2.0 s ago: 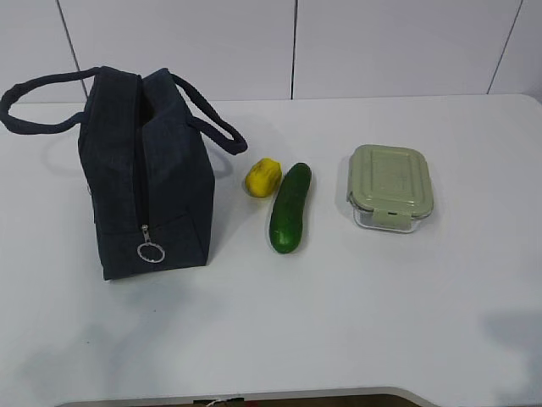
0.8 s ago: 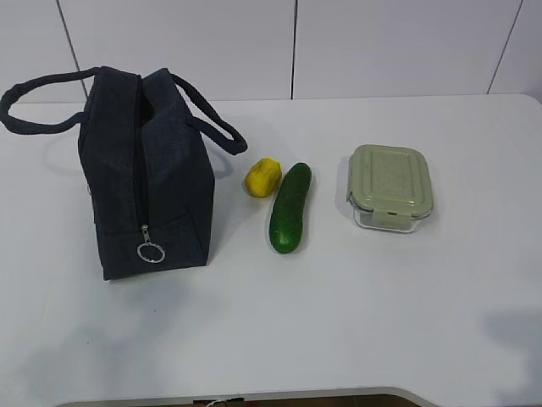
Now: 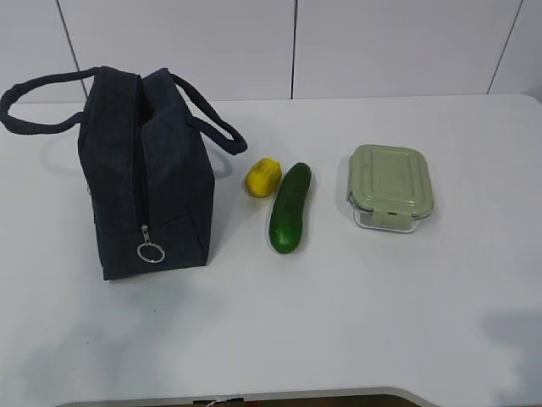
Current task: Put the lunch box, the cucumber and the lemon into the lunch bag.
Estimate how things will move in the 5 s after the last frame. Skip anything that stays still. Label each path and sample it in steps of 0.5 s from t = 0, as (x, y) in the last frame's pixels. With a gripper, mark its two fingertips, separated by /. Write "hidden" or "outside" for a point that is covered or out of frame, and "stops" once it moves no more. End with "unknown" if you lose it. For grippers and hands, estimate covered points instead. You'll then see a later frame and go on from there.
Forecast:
robot's right gripper: outside outside outside outside outside (475, 54)/(519, 60) (491, 34)/(512, 61) (484, 76)/(500, 101) (462, 132)/(477, 152) (444, 151)/(459, 176) (432, 146)/(446, 172)

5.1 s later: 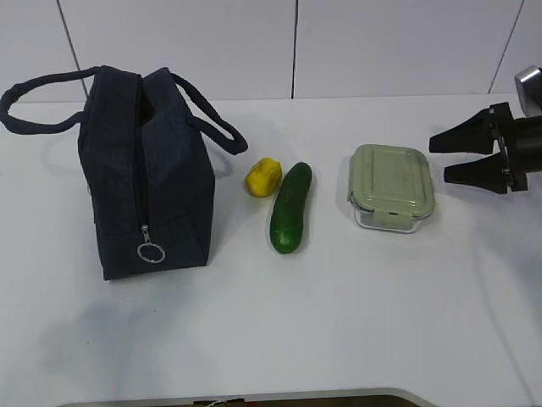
robot's left gripper: outside outside outside outside outside outside outside outside outside outside/(27, 58) (47, 104)/(78, 84)
robot's right gripper: (431, 149)/(444, 174) (425, 163)/(437, 190) (410, 169)/(422, 195) (400, 171)/(412, 198) stops

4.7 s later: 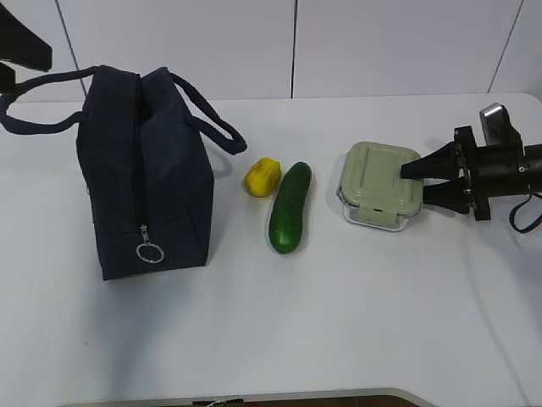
navy lunch bag: (146, 174) (146, 174) (145, 173) (147, 172) (149, 170) (148, 170) (150, 172) (151, 175) (151, 175) (155, 174) (159, 174)
green-lidded glass lunch box: (380, 186) (380, 186) (380, 186) (383, 181) (385, 163) (385, 106) (300, 42) (244, 22) (206, 42) (200, 68) (195, 94)
robot's left gripper: (24, 80)/(55, 60) (58, 119)/(89, 99) (81, 138)/(110, 118) (99, 124)/(109, 115) (101, 119)/(106, 115) (103, 120)/(105, 118) (104, 123)/(106, 121) stops
robot's right gripper: (402, 175)/(410, 195) (402, 175)/(410, 195) (402, 175)/(410, 194) (402, 174)/(410, 194) (408, 156)/(416, 176) (416, 95)/(423, 118) (326, 23)/(334, 50) outside/(283, 18) (236, 9)/(248, 40) (210, 18)/(227, 49) (190, 41)/(213, 69)

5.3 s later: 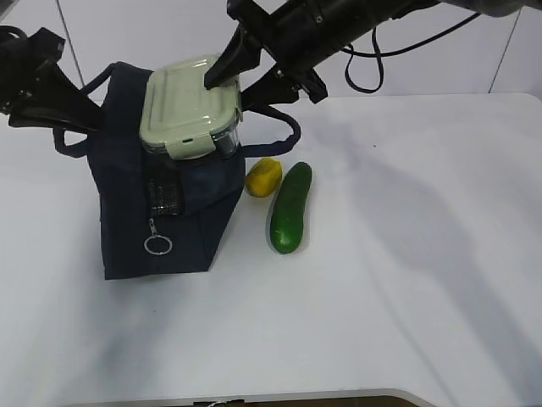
navy lunch bag: (161, 174) (163, 174) (165, 175) (166, 176) (164, 177) (160, 179) (157, 182) (151, 184) (141, 183) (127, 185) (126, 190)
green-lidded glass lunch box: (191, 109) (185, 135) (178, 156) (173, 168) (171, 178) (166, 189) (160, 199) (152, 203) (143, 203) hidden (127, 212)
robot's left gripper: (107, 125)/(109, 124) (116, 122)/(118, 121) (117, 127)/(119, 125) (120, 124)/(122, 123) (120, 125)/(122, 123) (118, 128)/(120, 127) (113, 133)/(115, 132) (105, 140)/(107, 139) (87, 136)/(89, 135) (56, 149)/(58, 148) (52, 160)/(54, 159)
robot's right gripper: (208, 81)/(232, 102) (203, 108)/(230, 123) (165, 125)/(195, 134) (159, 135)/(189, 140) (150, 148)/(180, 155) (148, 160)/(178, 166) (138, 156)/(171, 163) (159, 99)/(191, 98) (207, 81)/(238, 77) (258, 104)/(289, 96) (288, 133)/(320, 126)

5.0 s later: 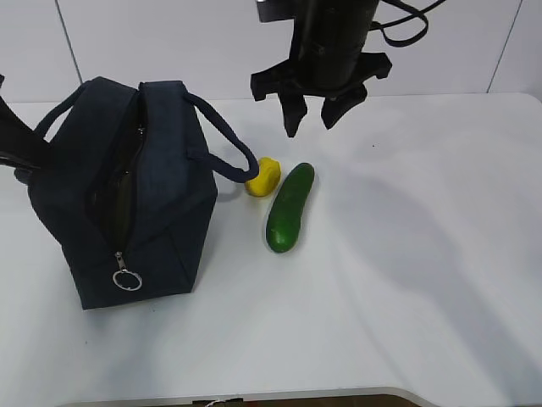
navy lunch bag: (126, 191) (126, 191) (126, 191) (126, 191) (126, 191) (126, 191) (126, 191) (126, 191) (127, 190) (131, 187) (135, 184)
green-lidded glass lunch box: (127, 212) (127, 212) (127, 212) (127, 212) (127, 212) (127, 212) (127, 212) (127, 212) (128, 211) (132, 209) (137, 206)
green cucumber: (289, 208) (289, 208) (289, 208) (289, 208) (289, 208) (289, 208) (292, 208) (296, 208) (294, 177) (279, 132) (251, 96)
robot's left gripper: (52, 160)/(54, 159) (52, 160)/(54, 159) (52, 159)/(54, 158) (52, 159)/(54, 158) (52, 159)/(54, 158) (52, 159)/(54, 158) (52, 159)/(54, 158) (52, 159)/(54, 158) (56, 154)/(58, 153) (68, 139)/(70, 138) (70, 136)/(72, 135)
robot's right gripper: (291, 131)/(324, 124) (297, 145)/(331, 143) (276, 152)/(323, 154) (273, 176)/(317, 179) (272, 178)/(315, 181) (273, 190)/(316, 193) (275, 201)/(316, 204) (282, 202)/(308, 203) (281, 172)/(308, 172) (280, 127)/(307, 126) (225, 87)/(256, 93)

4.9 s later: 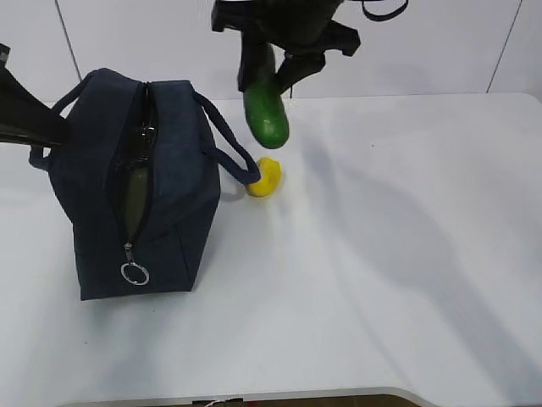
navy lunch bag: (135, 184) (137, 182) (138, 180) (139, 179) (139, 179) (138, 180) (128, 186) (103, 187) (98, 191) stops
green cucumber: (263, 95) (191, 101) (147, 136) (148, 143) hidden hidden hidden hidden hidden hidden hidden
robot's left gripper: (70, 136)/(72, 135) (72, 131)/(74, 130) (74, 127)/(76, 126) (75, 126)/(77, 124) (75, 126)/(77, 124) (75, 127)/(76, 125) (59, 136)/(61, 135) (18, 133)/(20, 132) (9, 146)/(11, 145) stops
robot's right gripper: (242, 87)/(272, 91) (170, 80)/(202, 93) (123, 110)/(157, 123) (126, 120)/(157, 131) (129, 118)/(165, 131) (131, 116)/(170, 126) (180, 64)/(217, 64) (238, 56)/(273, 53) (234, 114)/(281, 114) (235, 139)/(282, 148) (241, 148)/(286, 158)

